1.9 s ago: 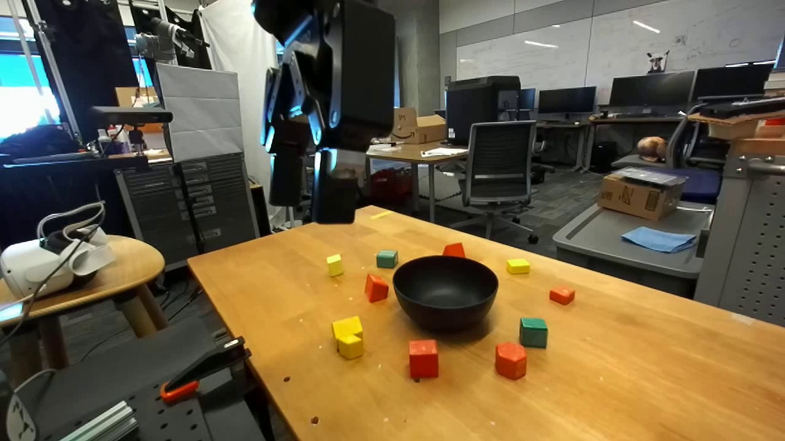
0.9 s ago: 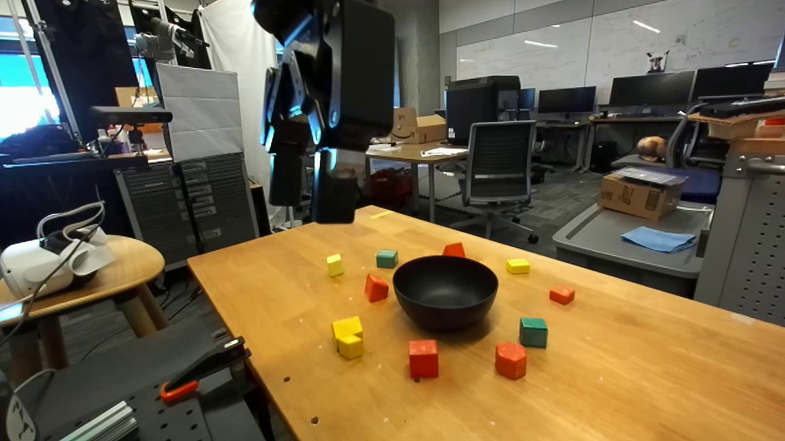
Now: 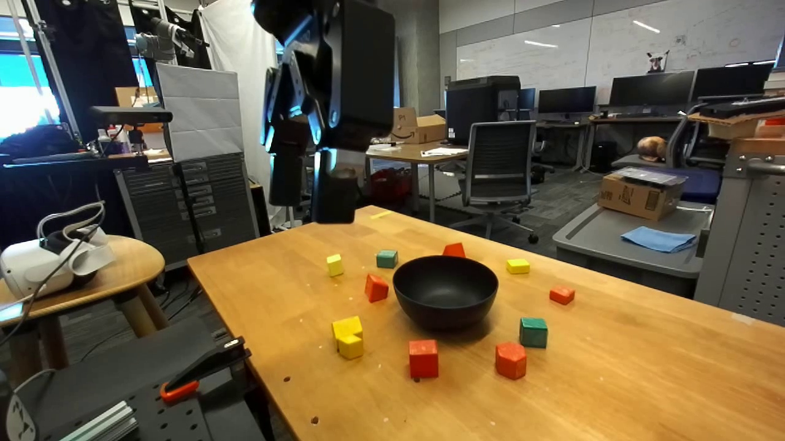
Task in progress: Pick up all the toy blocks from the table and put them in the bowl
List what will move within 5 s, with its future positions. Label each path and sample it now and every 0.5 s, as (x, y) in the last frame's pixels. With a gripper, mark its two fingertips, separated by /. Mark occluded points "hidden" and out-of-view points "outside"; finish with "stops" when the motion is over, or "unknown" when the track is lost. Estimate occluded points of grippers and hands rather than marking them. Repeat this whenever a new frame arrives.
gripper: (334, 220)/(287, 207) (334, 220)/(287, 207) (334, 220)/(287, 207) (337, 209)/(299, 192) (332, 188)/(327, 162) (345, 191)/(339, 165) (377, 252)/(366, 225) (357, 334)/(354, 297) (363, 337)/(358, 300) (358, 356)/(353, 316) (349, 343)/(346, 303)

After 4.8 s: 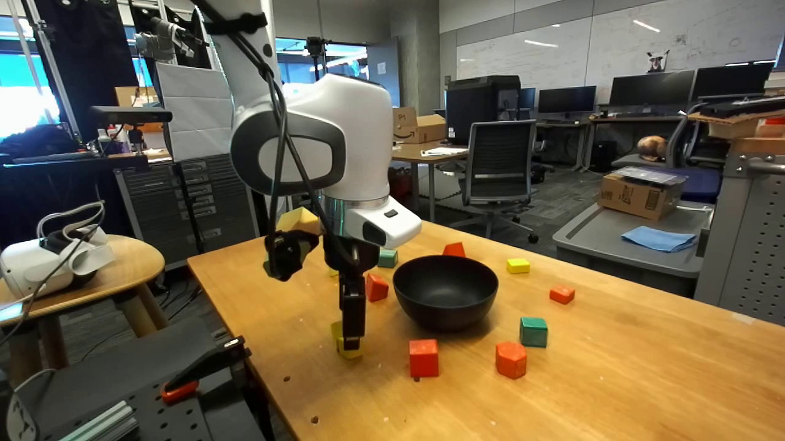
large yellow block: (347, 332) (347, 332) (350, 333) (375, 297) (401, 261) (426, 229) (437, 250) (447, 271) (457, 289) stops
small yellow block: (351, 347) (351, 347) hidden hidden hidden (439, 235) (442, 256) (445, 276) (448, 294) hidden hidden
gripper: (351, 346)/(347, 307) (350, 356)/(347, 315) (348, 361)/(347, 335) (377, 339)/(371, 316) (428, 292)/(416, 274) (438, 248)/(426, 235) (424, 253)/(417, 240) (447, 280)/(440, 264) (440, 287)/(431, 264) (415, 274)/(407, 258) (396, 284)/(394, 261)

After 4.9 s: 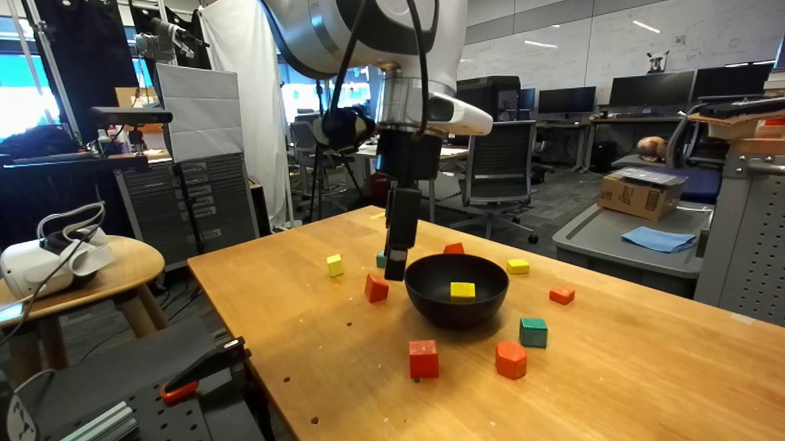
red cube block: (423, 358) (423, 358) (423, 358) (423, 358) (422, 359) (410, 361) (420, 272) (440, 243) (458, 250) (455, 280) (454, 282)
gripper: (396, 278)/(392, 258) (426, 332)/(429, 296) (438, 365)/(444, 328) (426, 389)/(434, 343) (426, 385)/(430, 353) (417, 378)/(418, 361) (431, 282)/(426, 273) (456, 223)/(450, 218) (469, 250)/(464, 244) (471, 253)/(462, 240) (460, 242)/(438, 229)

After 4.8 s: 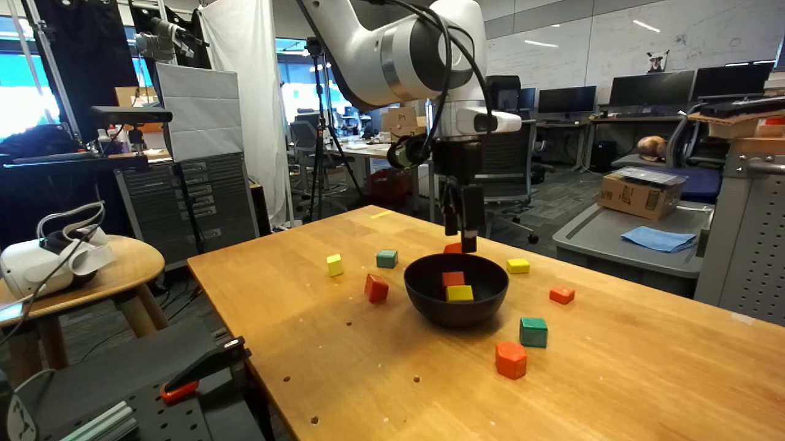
red triangular block: (377, 288) (377, 288) (377, 288) (377, 288) (377, 288) (377, 288) (377, 289) (377, 287) (394, 256) (434, 237) (464, 261)
gripper: (470, 252)/(453, 237) (429, 228)/(398, 219) (424, 235)/(393, 225) (404, 237)/(379, 228) (403, 271)/(381, 261) (378, 277)/(361, 262) (374, 290)/(361, 272) (370, 298)/(364, 288) (379, 273)/(372, 265) (434, 240)/(428, 234) (459, 267)/(454, 261)

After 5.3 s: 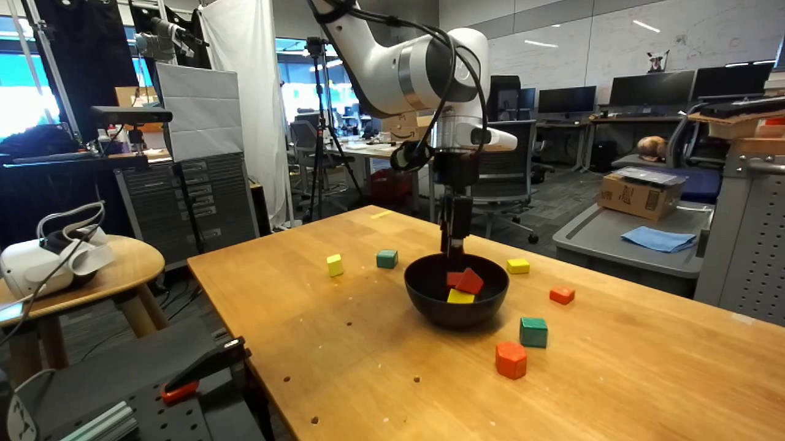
red trapezoid block: (454, 251) (454, 251) (454, 251) (454, 251) (454, 251) (454, 251) (454, 251) (454, 251) (455, 243) stops
gripper: (456, 262)/(448, 254) (447, 200)/(425, 199) (433, 181)/(407, 181) (433, 174)/(406, 174) (450, 195)/(422, 191) (451, 231)/(425, 223) (458, 240)/(436, 228) (455, 252)/(440, 240) (466, 267)/(455, 256) (463, 260)/(457, 253) (467, 217)/(460, 211)

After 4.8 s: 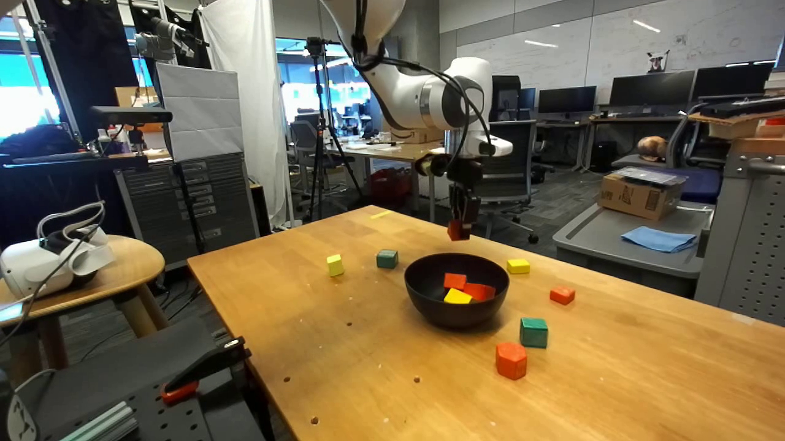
red trapezoid block: (457, 230) (450, 255) (443, 279) (438, 296) stops
pale yellow block: (335, 265) (335, 265) (335, 265) (335, 265) (335, 265) (335, 265) (335, 265) (335, 265) (335, 265) (342, 253) (349, 241)
gripper: (466, 238)/(460, 231) (471, 209)/(463, 205) (454, 252)/(447, 247) (457, 253)/(442, 242) (423, 186)/(395, 189) (378, 154)/(347, 161) (364, 173)/(334, 175) (334, 234)/(313, 223) (338, 268)/(323, 256) (345, 272)/(337, 264) (347, 261)/(343, 256)

